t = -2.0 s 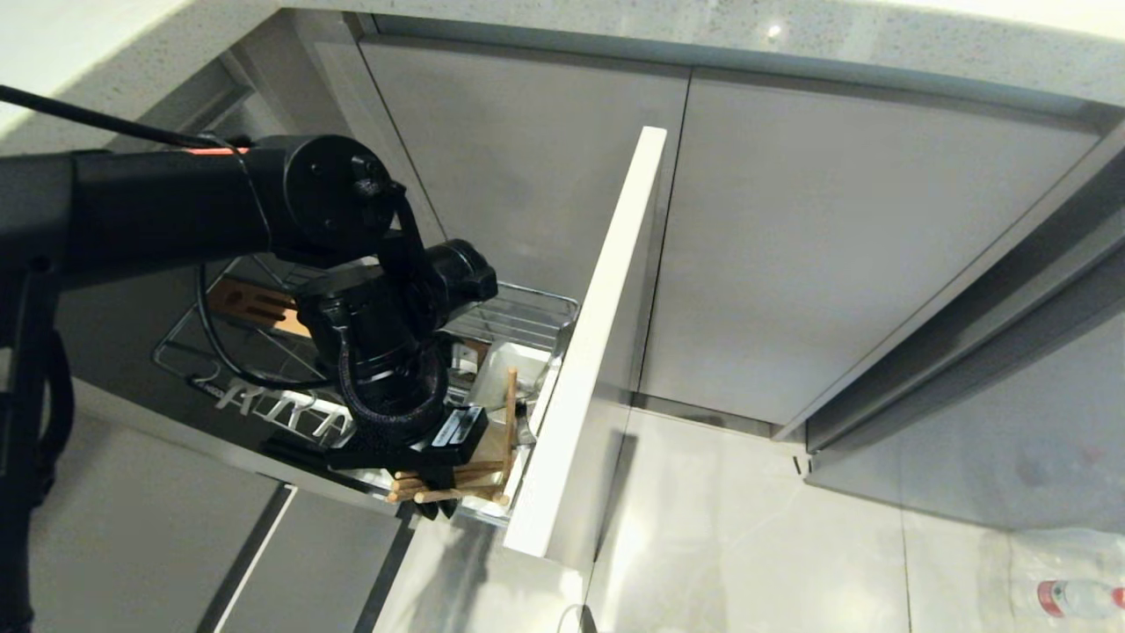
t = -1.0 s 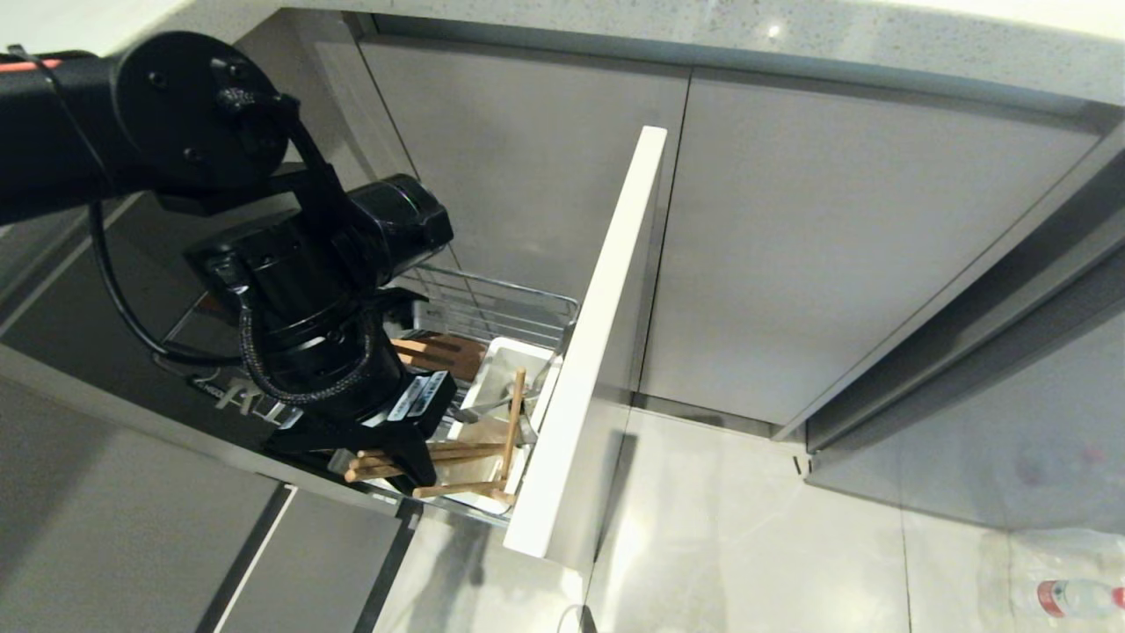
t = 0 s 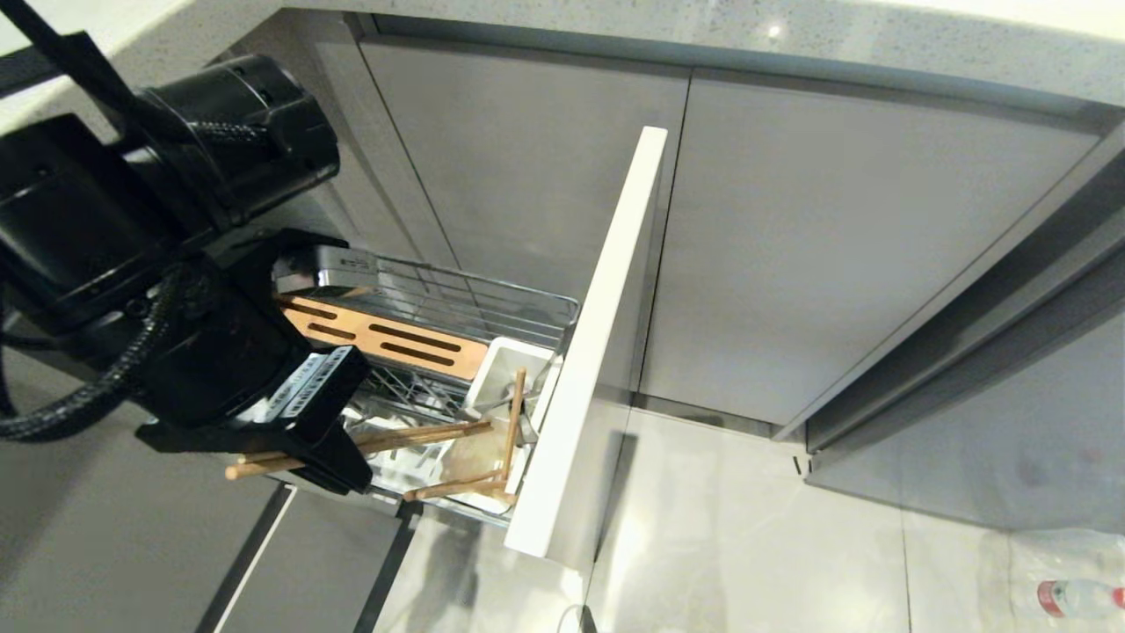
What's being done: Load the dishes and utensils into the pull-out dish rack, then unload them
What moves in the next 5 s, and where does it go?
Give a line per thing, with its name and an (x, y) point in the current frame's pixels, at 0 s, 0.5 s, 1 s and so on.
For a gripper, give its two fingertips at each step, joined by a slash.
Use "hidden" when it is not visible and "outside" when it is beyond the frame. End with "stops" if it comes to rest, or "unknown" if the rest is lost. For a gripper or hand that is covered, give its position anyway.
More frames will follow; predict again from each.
pair of wooden chopsticks: (359, 448) (325, 437) (272, 427) (212, 357) (135, 151) hidden hidden hidden hidden hidden hidden
robot's left gripper: (348, 480)/(357, 480) (312, 474)/(321, 474) (256, 467)/(265, 468) (197, 402)/(206, 402) outside outside outside outside outside outside outside

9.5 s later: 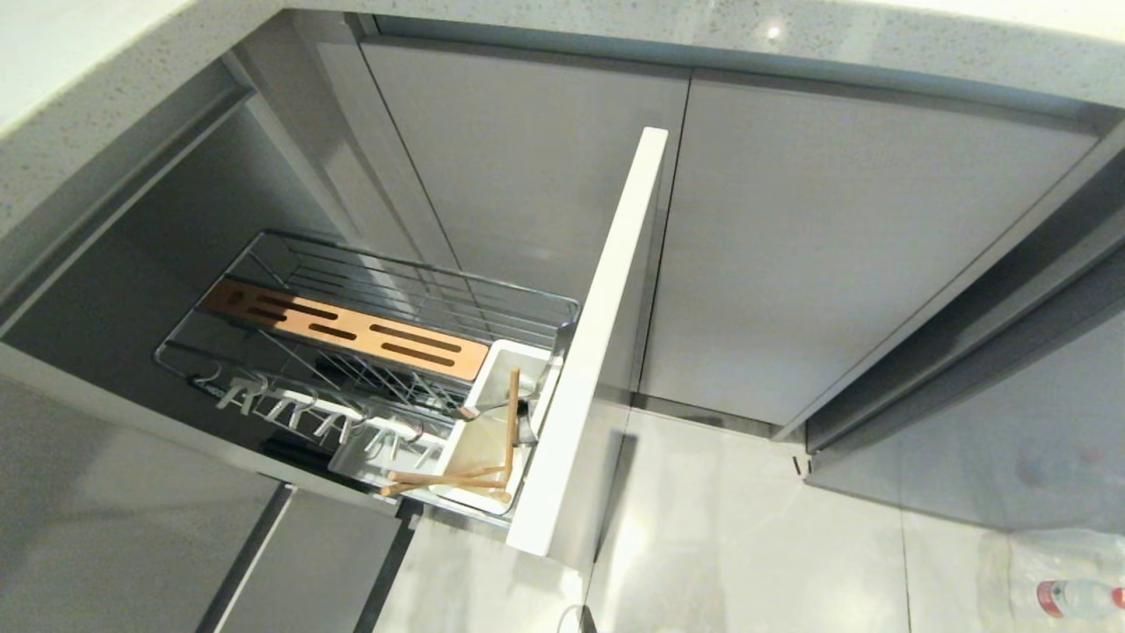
robot's left gripper: outside outside outside (175, 137)/(175, 134) (365, 299)/(367, 298) (414, 396)/(416, 396) (435, 406)/(437, 406) (412, 413)/(474, 409) (414, 418)/(508, 410) (411, 423)/(516, 416) (412, 426)/(520, 418)

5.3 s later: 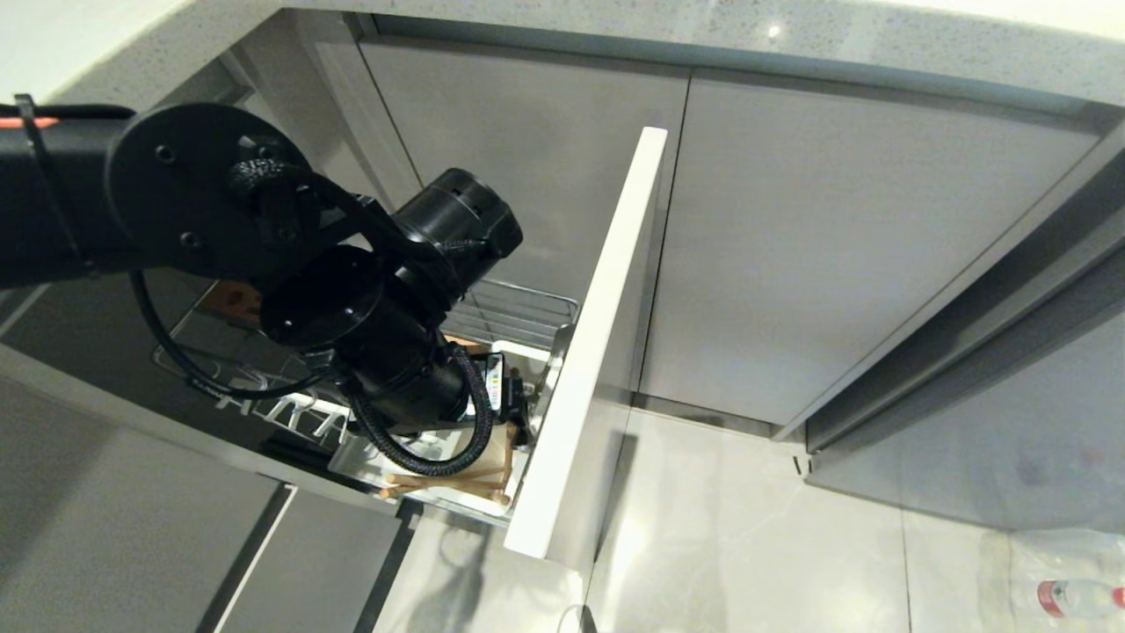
metal fork: (497, 408) (497, 406) (497, 405) (491, 391) (480, 381) (468, 373) (457, 366) (449, 358) (447, 357) (452, 364) (466, 376)
robot's left gripper: (414, 426)/(518, 419) (459, 422)/(475, 421) (458, 420)/(475, 419) (459, 395)/(476, 392) (452, 379)/(470, 376) (441, 364)/(459, 360) (426, 349)/(445, 344) (402, 348)/(423, 343) (404, 345)/(425, 340) (411, 351)/(432, 346) (449, 371)/(451, 371)

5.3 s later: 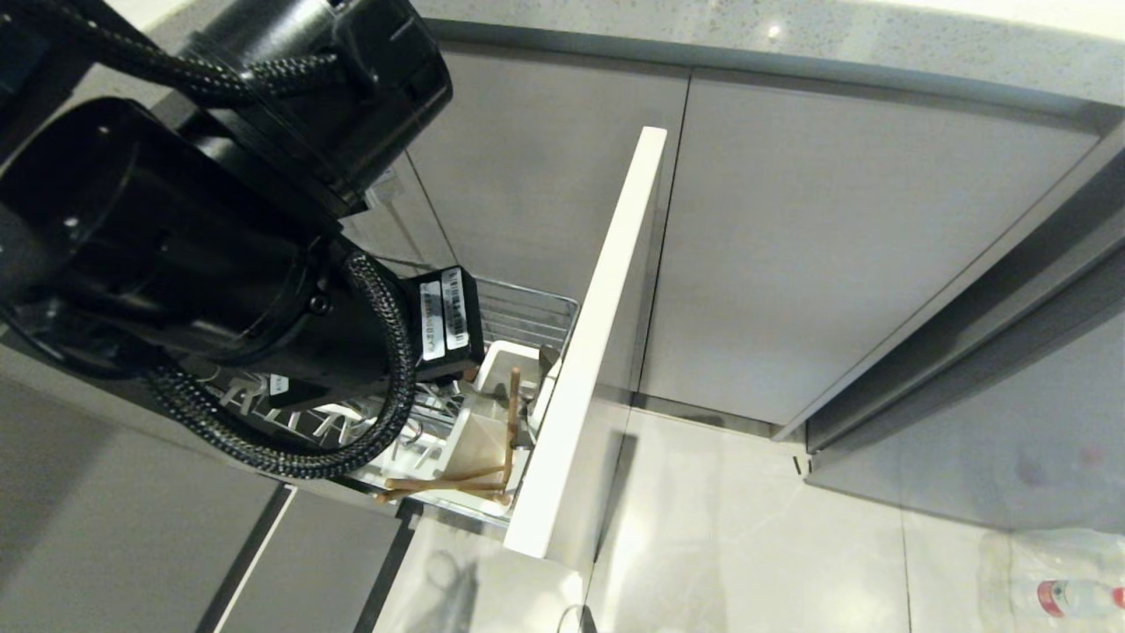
metal fork: (476, 385) (416, 362) (401, 334) (318, 223) (236, 111) (181, 37) hidden (35, 95) (429, 571) (438, 557) (445, 546)
robot's left gripper: (447, 368)/(449, 367) (415, 329)/(417, 328) (372, 293)/(374, 292) (269, 217)/(271, 215) (57, 54)/(58, 51) outside outside stops

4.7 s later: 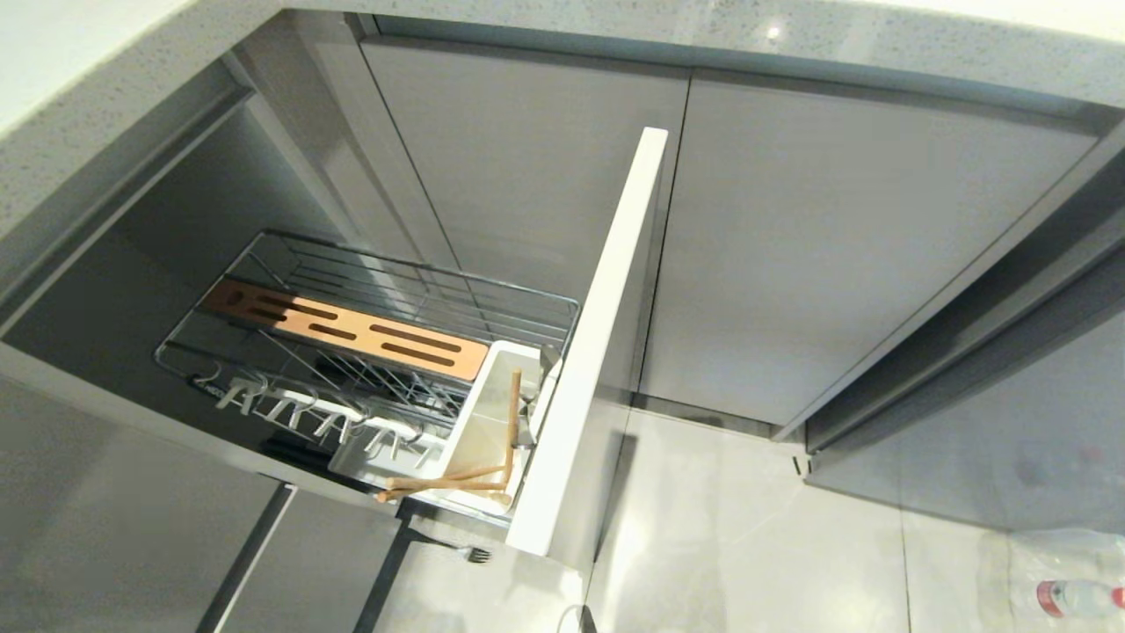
pull-out dish rack drawer: (466, 366) (466, 366) (466, 366) (466, 366) (466, 366) (454, 364) (435, 360) (401, 353) (348, 339) (294, 325) (246, 311)
robot's left gripper: outside outside outside (194, 25)/(194, 20) (493, 255)/(495, 253) (642, 311)/(645, 310) (638, 362)/(640, 361) (535, 314)/(538, 314) (371, 283)/(373, 283) (234, 259)/(237, 260) (237, 235)/(240, 235)

